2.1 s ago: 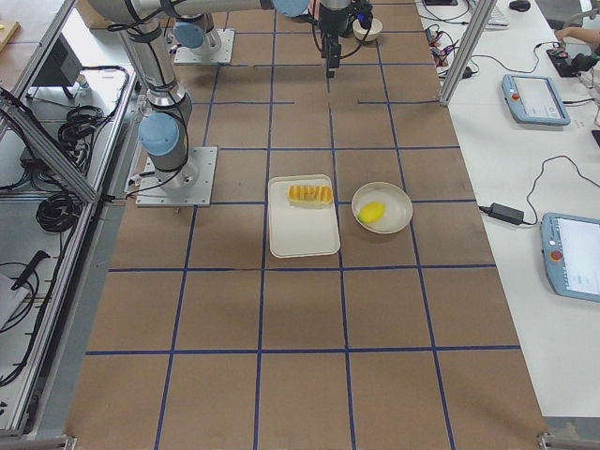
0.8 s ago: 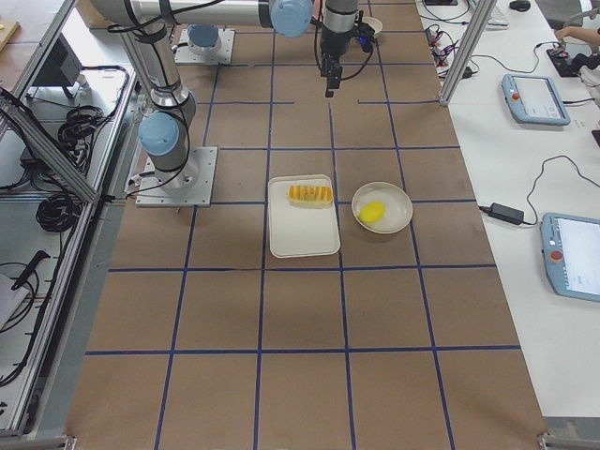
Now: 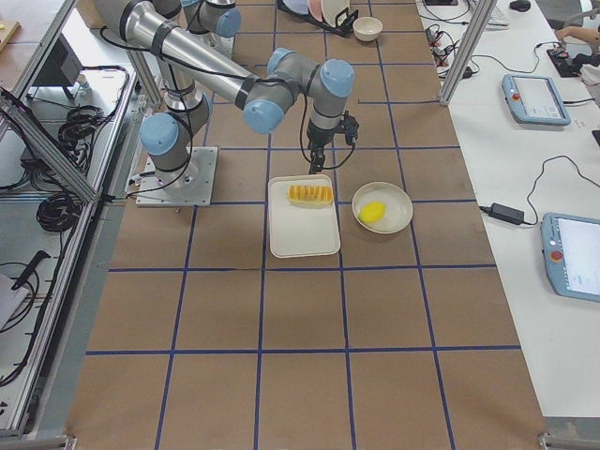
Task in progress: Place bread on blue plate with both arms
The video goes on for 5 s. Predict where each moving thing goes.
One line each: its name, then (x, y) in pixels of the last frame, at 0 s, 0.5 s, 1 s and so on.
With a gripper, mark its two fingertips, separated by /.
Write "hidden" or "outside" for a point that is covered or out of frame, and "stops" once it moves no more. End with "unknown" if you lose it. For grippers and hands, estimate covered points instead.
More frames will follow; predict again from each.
yellow ridged bread: (310, 194) (310, 194) (310, 194) (310, 194) (310, 194) (310, 194) (310, 193) (310, 189) (310, 185) (310, 165) (307, 139)
black two-finger gripper: (313, 174)/(319, 166) (311, 187)/(316, 179) (315, 195)/(319, 186) (318, 203)/(322, 194) (318, 205)/(321, 195) (315, 205)/(318, 195) (312, 203)/(316, 193) (313, 197)/(316, 188) (315, 191)/(317, 184) (314, 169)/(316, 162) (311, 142)/(313, 136)

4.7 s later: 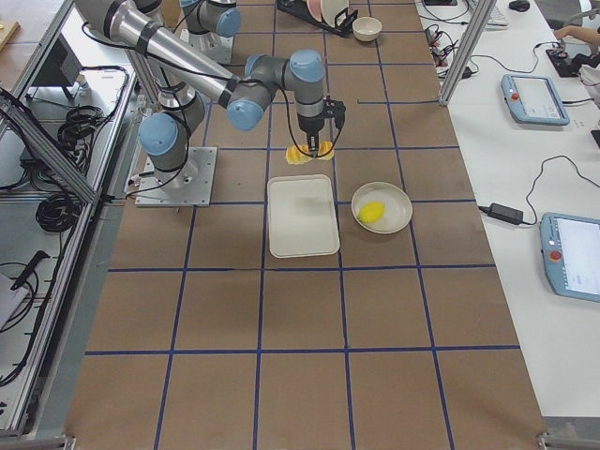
yellow ridged bread: (309, 153) (306, 128) (302, 103) (303, 86) (310, 76) (313, 77) (316, 78) (318, 79) (314, 81) (311, 83) (309, 84)
blue plate: hidden hidden (327, 1) (325, 21) (320, 59) (315, 72) (311, 82) (308, 89) stops
black two-finger gripper: (313, 156)/(315, 149) (310, 132)/(312, 125) (307, 108)/(308, 101) (309, 90)/(310, 84) (315, 80)/(317, 74) (319, 81)/(321, 74) (322, 82)/(324, 76) (323, 84)/(325, 77) (319, 85)/(320, 79) (315, 87)/(316, 80) (314, 87)/(314, 80)

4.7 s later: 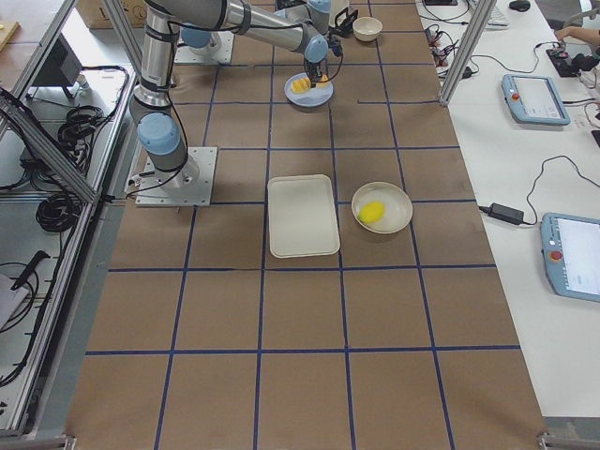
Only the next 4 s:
black two-finger gripper: (313, 87)/(314, 81) (315, 87)/(315, 80) (317, 87)/(315, 80) (320, 87)/(316, 80) (333, 81)/(333, 73) (343, 75)/(347, 66) (343, 70)/(347, 62) (341, 71)/(345, 62) (338, 74)/(341, 65)

